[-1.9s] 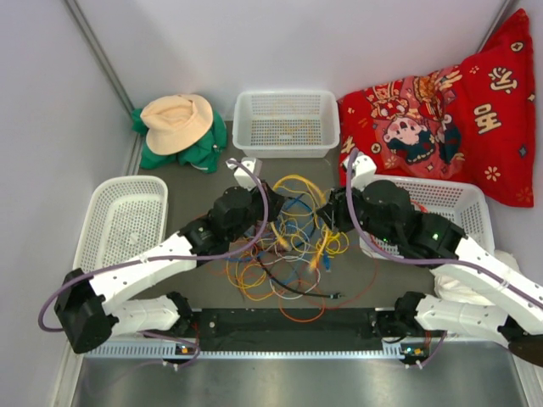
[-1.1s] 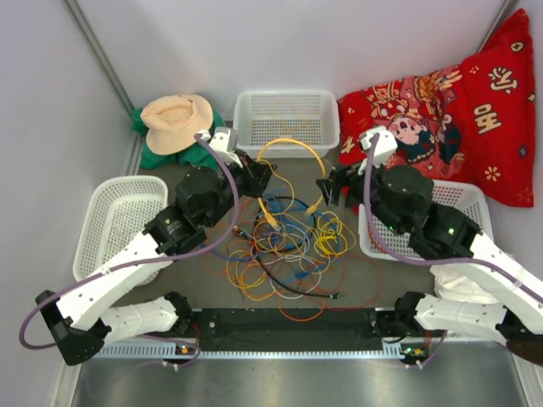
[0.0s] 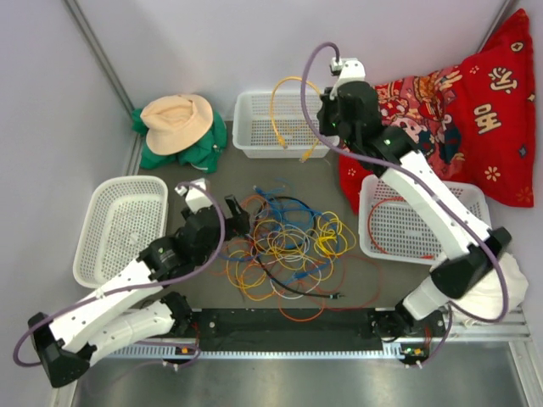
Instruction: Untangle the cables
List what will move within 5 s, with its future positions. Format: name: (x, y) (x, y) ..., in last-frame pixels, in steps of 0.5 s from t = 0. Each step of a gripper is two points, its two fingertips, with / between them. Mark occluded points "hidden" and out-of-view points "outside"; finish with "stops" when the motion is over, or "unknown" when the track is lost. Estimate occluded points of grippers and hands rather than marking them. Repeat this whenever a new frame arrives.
thick yellow ethernet cable: (295, 112) (287, 112) (279, 129) stops
thin yellow wire: (288, 237) (288, 237) (288, 237) (288, 237) (288, 237) (292, 234) (305, 213) (305, 182) (324, 181) (314, 138) (306, 131)
robot's left gripper: (219, 221)/(247, 213) (218, 246)/(243, 237) (225, 247)/(249, 238) (226, 249)/(248, 239) (223, 254)/(245, 243) (220, 254)/(242, 243) (235, 218)/(257, 214) (272, 215)/(289, 221) (286, 205)/(304, 215) (240, 240)/(258, 237) (237, 253)/(256, 247)
robot's right gripper: (321, 114)/(322, 114) (299, 94)/(323, 96) (295, 161)/(319, 158) (287, 256)/(306, 245) (274, 265)/(289, 256) (292, 244)/(292, 244) (310, 189)/(310, 189) (313, 159)/(313, 159) (312, 159)/(312, 159) (309, 94)/(309, 94) (294, 70)/(307, 73)

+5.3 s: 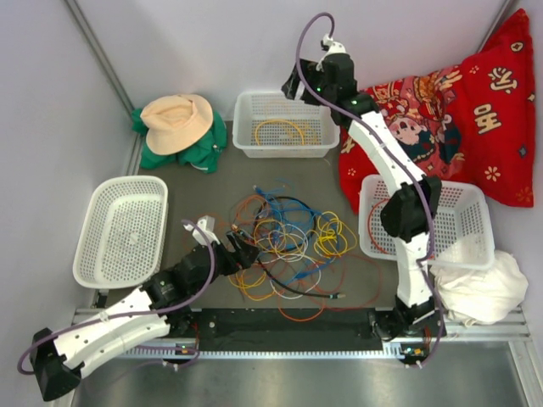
thin yellow wire: (293, 240) (293, 240) (293, 240) (295, 226) (304, 167) (306, 187) (298, 146) (297, 125) (298, 134) stops
robot's left gripper: (240, 255)/(260, 249) (238, 245)/(258, 239) (242, 251)/(261, 245) (242, 251)/(260, 245) (245, 208)/(264, 208) (263, 195)/(284, 199) (238, 214)/(258, 211) (223, 242)/(242, 234) (224, 244)/(246, 235) (228, 234)/(255, 227) (226, 257)/(251, 247)
robot's right gripper: (283, 89)/(307, 93) (307, 183)/(331, 180) (325, 234)/(342, 231) (319, 238)/(319, 237) (318, 163)/(319, 163) (315, 181)/(315, 181) (309, 134)/(309, 134) (296, 82)/(296, 82) (286, 94)/(307, 97) (307, 168)/(328, 165) (317, 230)/(337, 225)

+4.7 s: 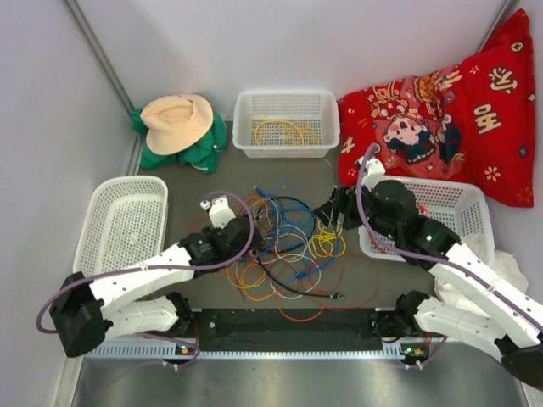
thin red wire: (276, 250) (276, 250) (276, 250) (278, 240) (282, 223) (285, 216) (286, 216) (304, 202) (328, 184) (340, 171) (335, 162)
black cable: (288, 250) (288, 250) (291, 250) (294, 247) (299, 242) (300, 239) (300, 240) (298, 240) stops
blue ethernet cable: (292, 235) (292, 235) (296, 234) (301, 232) (306, 232) (308, 232) stops
looped amber wire: (252, 259) (252, 259) (257, 258) (265, 244) (271, 226) (273, 218) (272, 219) (268, 223) (262, 227) stops
robot's left gripper: (231, 245)/(258, 235) (228, 267)/(253, 258) (262, 253)/(262, 253) (261, 218)/(261, 218) (271, 214)/(271, 214) (276, 216)/(276, 216) (277, 217)/(277, 217) (237, 219)/(266, 215) (225, 200)/(251, 195) (258, 208)/(282, 215) (266, 195)/(285, 211)
robot's right gripper: (314, 210)/(335, 206) (324, 231)/(344, 227) (326, 230)/(347, 227) (330, 226)/(351, 222) (305, 218)/(317, 211) (300, 216)/(314, 210) (307, 218)/(307, 218) (329, 173)/(329, 173) (353, 158)/(353, 158) (362, 146)/(362, 146) (355, 154)/(355, 154)

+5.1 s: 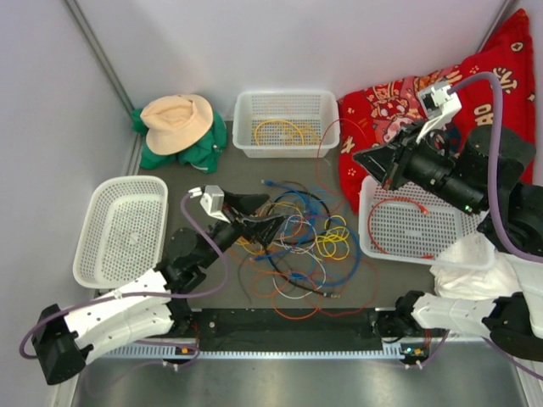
thin red wire: (334, 161) (333, 160) (309, 164) (312, 161) (316, 158) (315, 160) (309, 165) (312, 167) (329, 177) (407, 178) (430, 182)
robot's left gripper: (270, 196)/(288, 213) (301, 220)/(309, 231) (304, 166)/(304, 166) (318, 133)/(318, 133) (325, 134)/(325, 134) (323, 141)/(323, 141) (313, 143)/(313, 143) (320, 146)/(320, 146) (280, 151)/(307, 149) (230, 180)/(257, 171) (233, 206)/(257, 196)
robot's right gripper: (355, 154)/(355, 154) (353, 156)/(353, 155) (350, 190)/(372, 181) (332, 197)/(355, 184) (304, 184)/(330, 171) (314, 163)/(314, 163) (321, 172)/(342, 153) (290, 181)/(307, 164) (313, 154)/(313, 154) (454, 73)/(454, 73) (500, 56)/(500, 56)

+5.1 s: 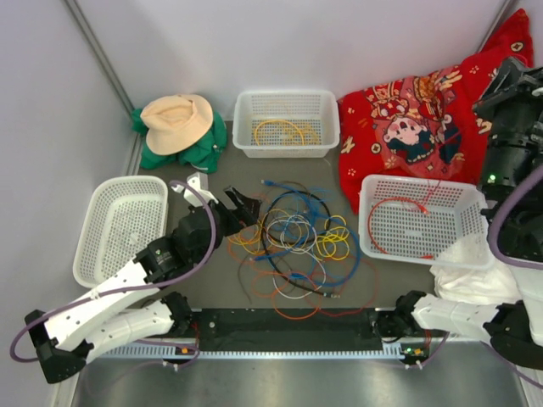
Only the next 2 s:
thin red wire: (431, 183) (411, 206) (397, 220) (393, 224) (393, 224)
robot's left gripper: (235, 210)/(259, 201) (234, 219)/(258, 209) (235, 227)/(258, 218) (234, 228)/(258, 219) (230, 230)/(258, 222)
robot's right gripper: (507, 56)/(507, 56) (471, 94)/(471, 94) (428, 170)/(428, 170) (378, 164)/(409, 175) (306, 231)/(331, 219)

